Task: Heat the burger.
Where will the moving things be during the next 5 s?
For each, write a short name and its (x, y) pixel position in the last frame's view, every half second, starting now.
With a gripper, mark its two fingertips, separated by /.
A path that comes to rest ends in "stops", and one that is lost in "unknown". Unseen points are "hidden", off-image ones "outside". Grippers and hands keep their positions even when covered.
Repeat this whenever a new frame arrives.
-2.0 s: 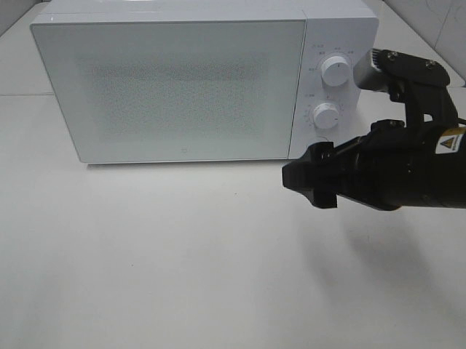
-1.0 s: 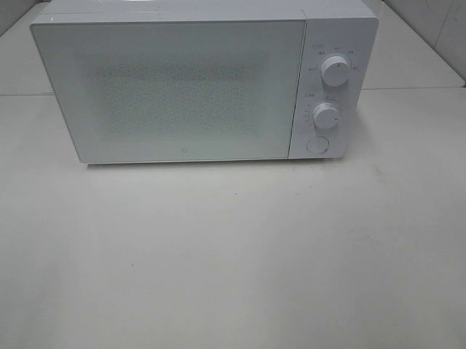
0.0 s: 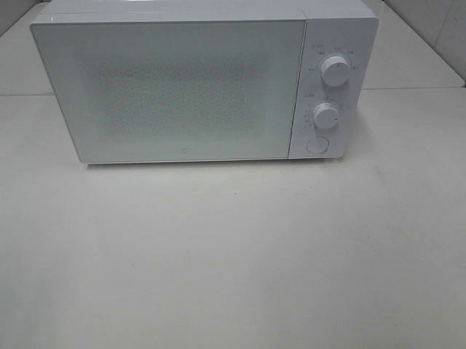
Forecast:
black robot gripper: outside outside outside outside outside outside outside (415, 115)/(417, 122) (372, 141)/(373, 148) (343, 153)/(343, 159) (325, 147)/(325, 154)

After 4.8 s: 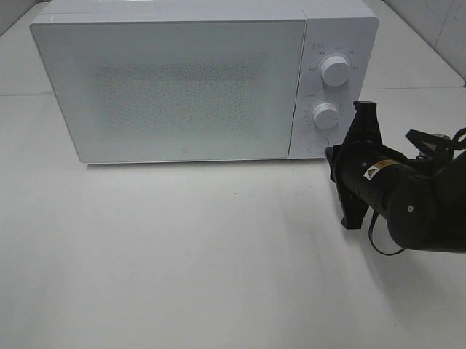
white microwave door: (177, 92) (177, 92) (177, 92) (177, 92) (177, 92) (178, 100) (148, 138) (113, 162) (106, 165) stops
black robot gripper: (328, 148)/(328, 155) (321, 145)/(321, 152) (317, 144)/(317, 150) (317, 143)/(317, 149) (317, 143)/(317, 148) (316, 141)/(316, 147) (315, 140)/(315, 146) (314, 138)/(314, 144) (314, 134)/(314, 140) (311, 137)/(312, 143) (308, 144)/(308, 150)

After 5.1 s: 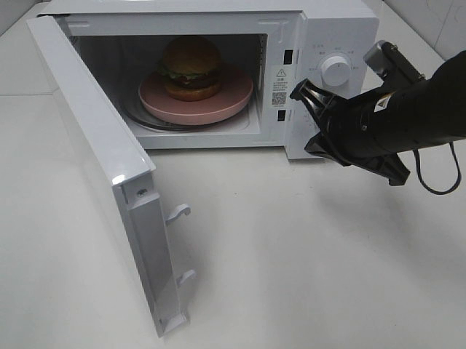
black robot gripper: (307, 145)/(307, 151) (313, 169)/(313, 174) (321, 174)/(323, 180) (327, 179)/(329, 185) (335, 183)/(337, 190) (332, 158)/(338, 199) (301, 108)/(311, 179) (259, 94)/(267, 160) (233, 84)/(238, 147) (216, 80)/(218, 141) (214, 78)/(216, 136)

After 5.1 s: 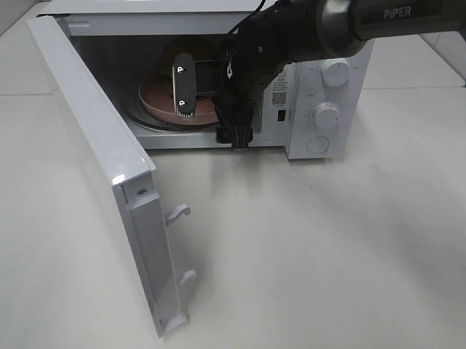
pink plate: (196, 95) (196, 95) (196, 95) (197, 95) (200, 96) (200, 99) (199, 102) (196, 107) (194, 111) (206, 124) (224, 127)
burger: (191, 68) (191, 68) (191, 68) (192, 68) (197, 69) (197, 72) (195, 75) (189, 78) (185, 80) (193, 93) (212, 94)
black robot gripper: (214, 77)/(216, 135) (210, 75)/(211, 132) (206, 76)/(207, 129) (204, 85)/(204, 126) (204, 95)/(203, 113) (204, 94)/(204, 108) (207, 85)/(208, 102) (211, 71)/(214, 95) (217, 68)/(222, 90) (232, 84)/(236, 101) (256, 88)/(259, 104)

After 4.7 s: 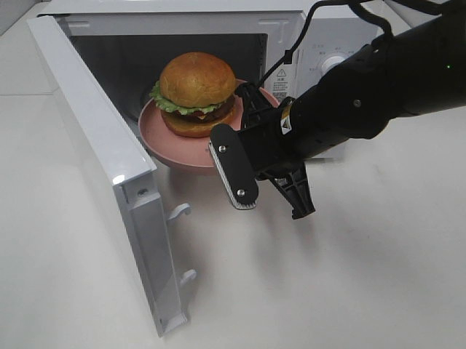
pink plate: (210, 127) (234, 128) (259, 130) (293, 140) (337, 136) (380, 132) (450, 119) (465, 124) hidden hidden hidden
burger: (197, 95) (223, 92) (249, 89) (282, 95) (326, 88) (370, 81) (446, 76) (465, 80) hidden hidden hidden
black robot gripper: (237, 88)/(241, 104) (268, 88)/(272, 104) (298, 87)/(302, 105) (341, 94)/(345, 111) (390, 86)/(394, 104) (438, 78)/(442, 97) outside outside outside (465, 198)/(465, 211) (465, 214)/(465, 228)

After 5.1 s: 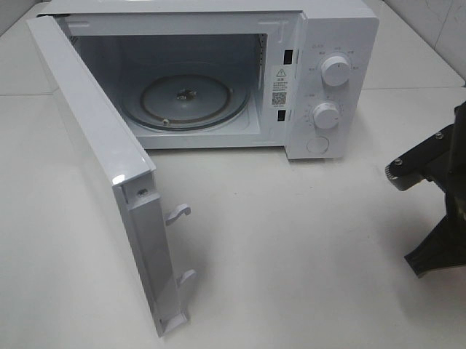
black robot gripper: (465, 218)/(465, 231) (465, 230)/(465, 243) (460, 250)/(457, 261) (460, 255)/(448, 274) (465, 236)/(431, 256) (462, 236)/(425, 250) outside outside outside outside outside

